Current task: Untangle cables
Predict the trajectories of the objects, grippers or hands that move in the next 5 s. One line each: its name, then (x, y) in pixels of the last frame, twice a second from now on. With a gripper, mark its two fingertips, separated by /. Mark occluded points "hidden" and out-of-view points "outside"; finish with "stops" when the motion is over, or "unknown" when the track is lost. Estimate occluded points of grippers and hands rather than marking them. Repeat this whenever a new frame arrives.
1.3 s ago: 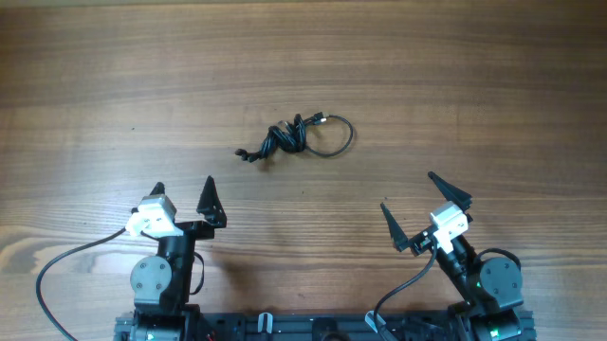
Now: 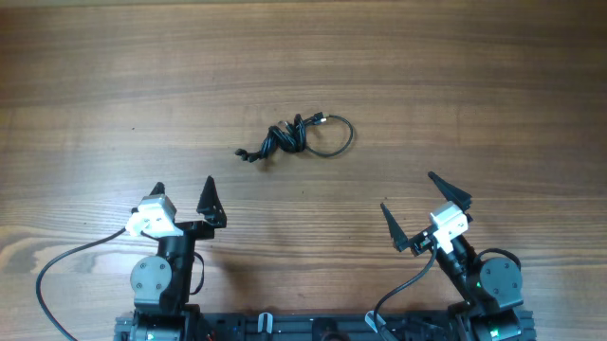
tangled black cables: (295, 138) (295, 138) (295, 138) (295, 138) (305, 134) (315, 129) (324, 124) (340, 121) (356, 119) (364, 120) (344, 140)
robot's left gripper: (163, 183)/(209, 178) (169, 171)/(219, 176) (196, 99)/(249, 104) (238, 125)/(259, 125) (258, 145)/(277, 146) (274, 151)/(275, 151) (295, 142)/(296, 142) (302, 140)/(302, 140) (302, 143)/(303, 143) (312, 144)/(313, 144) (310, 140)/(310, 140)
robot's right gripper: (383, 204)/(428, 174) (386, 205)/(436, 166) (372, 150)/(413, 102) (346, 135)/(379, 109) (346, 133)/(381, 110) (346, 130)/(381, 112) (351, 99)/(389, 96) (374, 97)/(403, 103) (373, 97)/(373, 97) (465, 77)/(466, 79) (374, 105)/(396, 109)

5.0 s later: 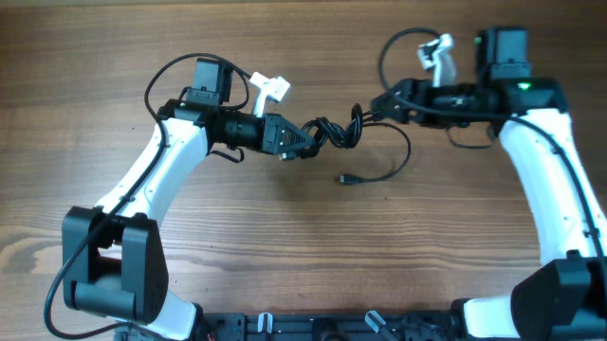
tangled black cables: (344, 140) (349, 138) (354, 135) (356, 134) (346, 138) (336, 142) (337, 147) (337, 150) (333, 152) (327, 153) (322, 150)
robot's left gripper: (310, 140)/(310, 140) (309, 142)/(309, 142) (307, 142)/(308, 142) (298, 147)/(299, 147) (283, 146)/(284, 145) (305, 108)/(326, 116) (343, 114)/(361, 124) (354, 132)/(357, 134) (340, 137)/(340, 137) (312, 112)/(312, 112) (322, 115)/(323, 115)
robot's right gripper: (374, 105)/(396, 109) (350, 109)/(358, 110) (348, 130)/(349, 130) (413, 111)/(414, 112) (411, 130)/(412, 131) (367, 126)/(367, 126) (367, 130)/(367, 130) (365, 129)/(366, 129) (414, 108)/(414, 108) (351, 114)/(364, 116) (339, 111)/(340, 112)

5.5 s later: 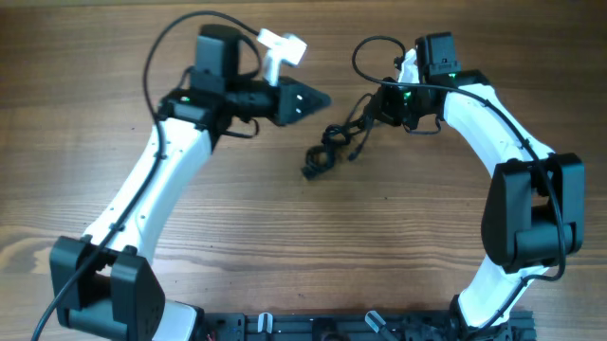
tangled black cables: (344, 135) (331, 152) (330, 159) (328, 167) (340, 142) (331, 142) (333, 143) (339, 142) (345, 141) (351, 145) (358, 150)
robot's left gripper: (328, 99)/(328, 99) (307, 107)/(327, 114) (307, 119)/(327, 134) (314, 114)/(329, 130) (331, 108)/(331, 108) (286, 120)/(286, 120) (287, 162)/(326, 153) (275, 127)/(319, 126) (319, 140)/(342, 123) (329, 148)/(345, 124) (341, 158)/(355, 138)
robot's right gripper: (366, 111)/(367, 112) (346, 130)/(346, 130) (343, 142)/(343, 142) (343, 145)/(343, 145) (368, 121)/(368, 121) (361, 121)/(361, 121) (347, 93)/(348, 93) (362, 106)/(364, 107) (360, 112)/(363, 113) stops

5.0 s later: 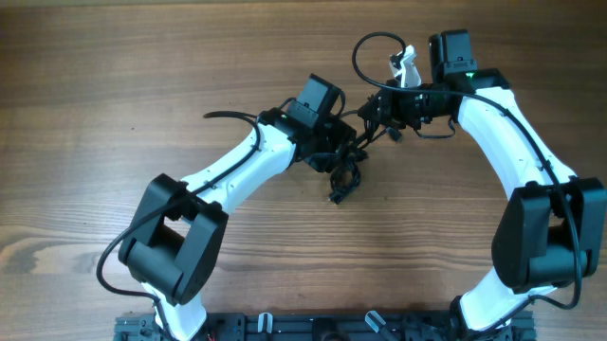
tangled black cables: (358, 150) (362, 156) (370, 158) (372, 159) (369, 157) (365, 145) (359, 136) (353, 129) (345, 125) (345, 124) (350, 125)
robot's left gripper: (341, 158)/(355, 138) (319, 147)/(343, 131) (301, 135)/(333, 149) (366, 154)/(389, 186) (370, 160)/(374, 167) (362, 142)/(365, 143) (341, 128)/(341, 128) (341, 117)/(341, 116) (332, 109)/(333, 108) (333, 108)/(334, 108) (309, 111)/(311, 110)
robot's right gripper: (360, 113)/(363, 114) (359, 115)/(364, 117) (363, 123)/(380, 128) (424, 117)/(447, 130) (423, 117)/(445, 130) (391, 115)/(410, 123) (384, 111)/(404, 117) (387, 95)/(408, 106) (346, 105)/(361, 114) (336, 102)/(344, 108) (357, 135)/(357, 135)

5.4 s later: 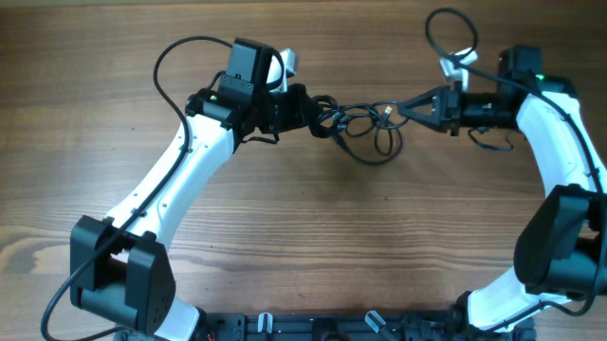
tangled black cables: (354, 125) (330, 115) (306, 105) (302, 112) (291, 115) (284, 134) (289, 109) (292, 105) (286, 124) (280, 137) (265, 140)
robot's left gripper: (314, 111)/(316, 111) (274, 111)/(276, 110) (289, 108)/(289, 105) (288, 115)/(288, 113) (288, 116)/(288, 113) (276, 129)/(276, 126) (257, 119)/(258, 116) (272, 69)/(273, 67) (269, 113)/(271, 112) (268, 120)/(270, 119) (262, 121)/(264, 119)
robot's right gripper: (402, 107)/(402, 107) (403, 115)/(414, 122) (325, 120)/(340, 117) (313, 125)/(321, 123) (304, 132)/(310, 132) (296, 149)/(297, 149) (344, 133)/(345, 133) (337, 94)/(357, 88) (328, 124)/(348, 114) (318, 105)/(318, 105) (300, 120)/(303, 120)

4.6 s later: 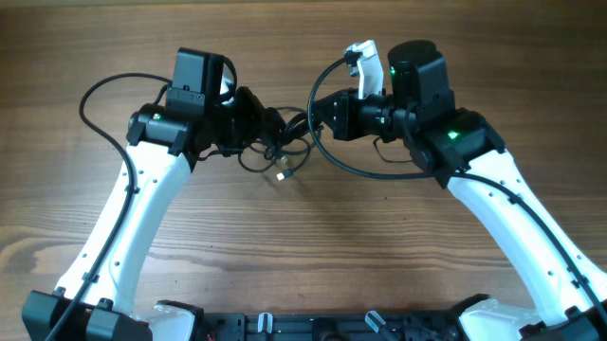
tangled black cables: (279, 138) (262, 140) (267, 145) (269, 148) (271, 151) (267, 150) (264, 147) (267, 145) (271, 161) (269, 166) (269, 169)
robot's left gripper: (270, 122)/(272, 120) (257, 119)/(259, 117) (268, 129)/(270, 128) (275, 133)/(277, 133) (267, 134)/(269, 133) (273, 133)/(275, 132) (243, 124)/(245, 122) (256, 125)/(258, 123) (236, 136)/(250, 125) (261, 138)/(283, 134) (282, 145)/(282, 145)
robot's right gripper: (313, 107)/(314, 107) (288, 125)/(305, 123) (292, 129)/(308, 113) (282, 170)/(284, 151) (274, 137)/(275, 135) (308, 123)/(310, 123) (314, 126)/(332, 128) (274, 123)/(288, 125) (289, 147)/(292, 147) stops

